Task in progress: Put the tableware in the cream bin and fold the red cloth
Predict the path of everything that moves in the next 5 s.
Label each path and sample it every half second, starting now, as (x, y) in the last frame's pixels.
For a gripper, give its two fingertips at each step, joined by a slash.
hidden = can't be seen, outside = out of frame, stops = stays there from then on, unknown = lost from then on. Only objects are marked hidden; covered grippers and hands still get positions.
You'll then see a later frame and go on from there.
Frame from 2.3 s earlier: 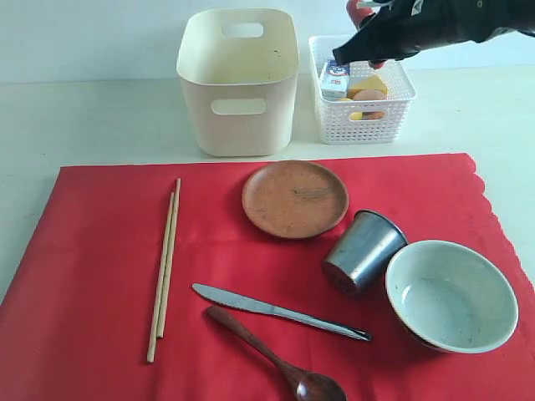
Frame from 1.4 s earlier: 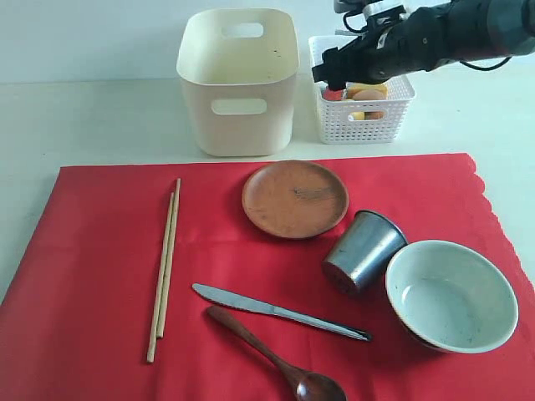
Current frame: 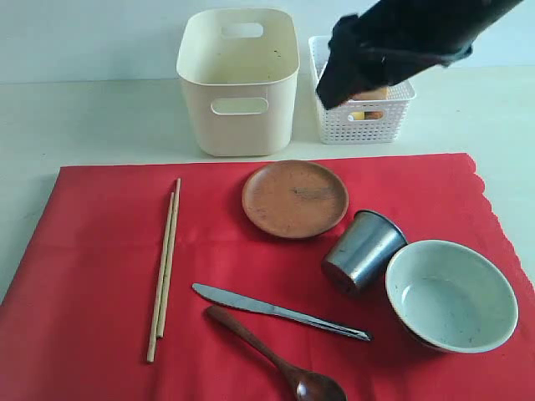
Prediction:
steel cup: (364, 252) (366, 260) (367, 268) (368, 276) (327, 177) (286, 79) (255, 41) (245, 77) (240, 97) stops
pale green bowl: (451, 297) (455, 302) (458, 307) (461, 312) (466, 315) (470, 319) stops
robot's right gripper: (322, 97)/(381, 77) (339, 199)/(388, 165) (341, 249)/(384, 219) (340, 231)/(347, 227) (332, 166)/(333, 166) (280, 14)/(281, 13) outside (226, 10)/(266, 2) (247, 5)/outside (397, 37)/(413, 29) (521, 147)/(521, 147)

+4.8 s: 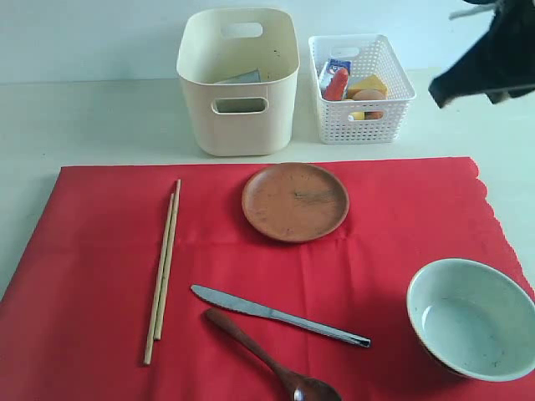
steel cup: (239, 93) (240, 95) (239, 101) (239, 107) stops
pale green bowl: (472, 320) (472, 320) (471, 322) (456, 303) (392, 184) (321, 44) (262, 24) (251, 73) (251, 82) stops
robot's right gripper: (494, 94)/(495, 94) (519, 233)/(525, 232) (459, 273)/(522, 255) (472, 297)/(493, 290) (437, 169)/(441, 169) (365, 31)/(369, 31) (294, 10)/(298, 10) (274, 21)/(309, 21) outside (373, 29)/(374, 29) (348, 112)/(348, 112)

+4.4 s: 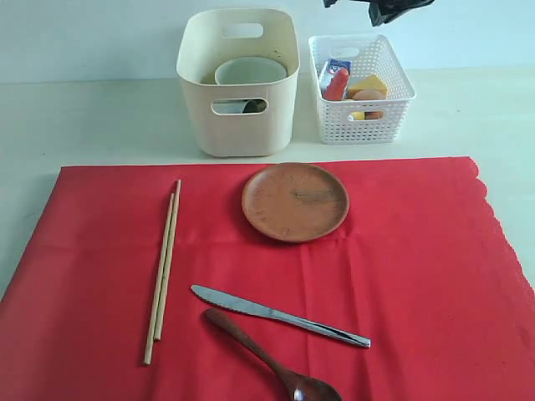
brown wooden plate: (295, 202) (295, 202) (295, 202) (295, 202) (292, 203) (277, 195) (253, 142) (231, 38) (248, 66) stops
robot's right gripper: (371, 19)/(380, 17) (353, 88)/(353, 88) (341, 164)/(342, 164) (344, 190)/(351, 192) (327, 192)/(352, 200) (327, 193)/(330, 194) (292, 113)/(295, 114) (288, 33)/(290, 36) (292, 23)/(297, 30) (285, 11)/(308, 38) outside

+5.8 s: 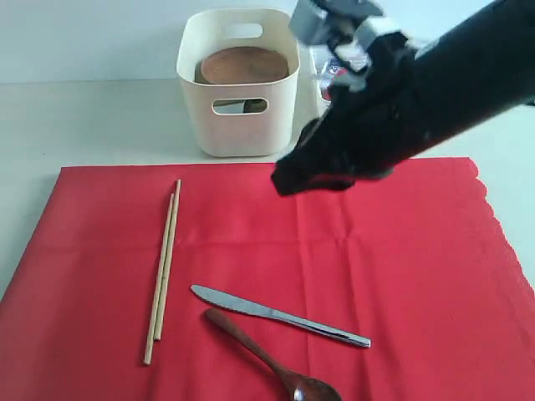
dark wooden spoon: (275, 363) (275, 363) (275, 363) (272, 361) (270, 359) (268, 355) (249, 313) (221, 185) (249, 32) (246, 25) (247, 25)
robot's right gripper: (274, 189)/(279, 186) (229, 358)/(250, 329) (236, 381)/(260, 339) (241, 348)/(243, 343) (236, 333)/(236, 332) (244, 369)/(259, 343) (229, 323)/(235, 314) (193, 182)/(201, 175) outside outside (232, 4)/(239, 1)

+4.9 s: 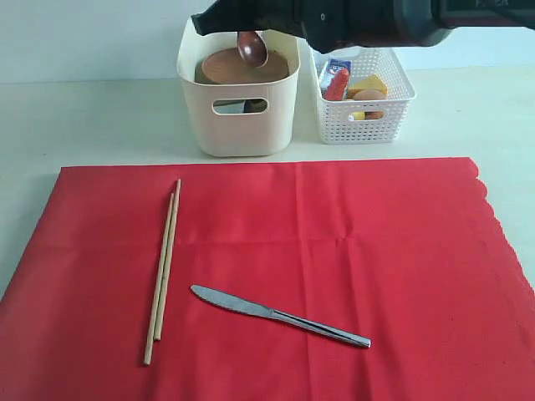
dark wooden spoon: (243, 19) (245, 54) (236, 70) stops
steel table knife: (280, 316) (280, 316) (280, 316) (280, 316) (280, 316) (280, 316) (280, 316) (282, 313) (288, 302) (278, 284) (247, 222)
robot's right gripper: outside (228, 25)/(255, 19) (223, 29)/(257, 25) outside (227, 182)/(259, 161) (248, 289)/(276, 258) (278, 324)/(303, 289) (275, 338)/(298, 303) (289, 316)/(294, 307) (280, 295)/(285, 286) (249, 235)/(255, 227)

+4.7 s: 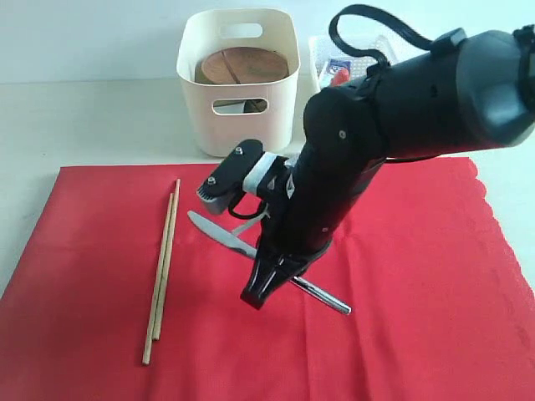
steel table knife: (268, 262) (232, 193) (212, 137) (218, 103) (224, 69) (241, 66) (249, 75) stops
robot's right gripper: (269, 273)/(275, 265) (234, 210)/(241, 202) (223, 131)/(230, 125) (219, 10)/(228, 5) (237, 36)/(245, 32) (226, 36)/(260, 25) (221, 27)/(259, 18) (133, 175)/(172, 152) (137, 271)/(175, 245) (133, 278)/(172, 257) (144, 280)/(181, 258)

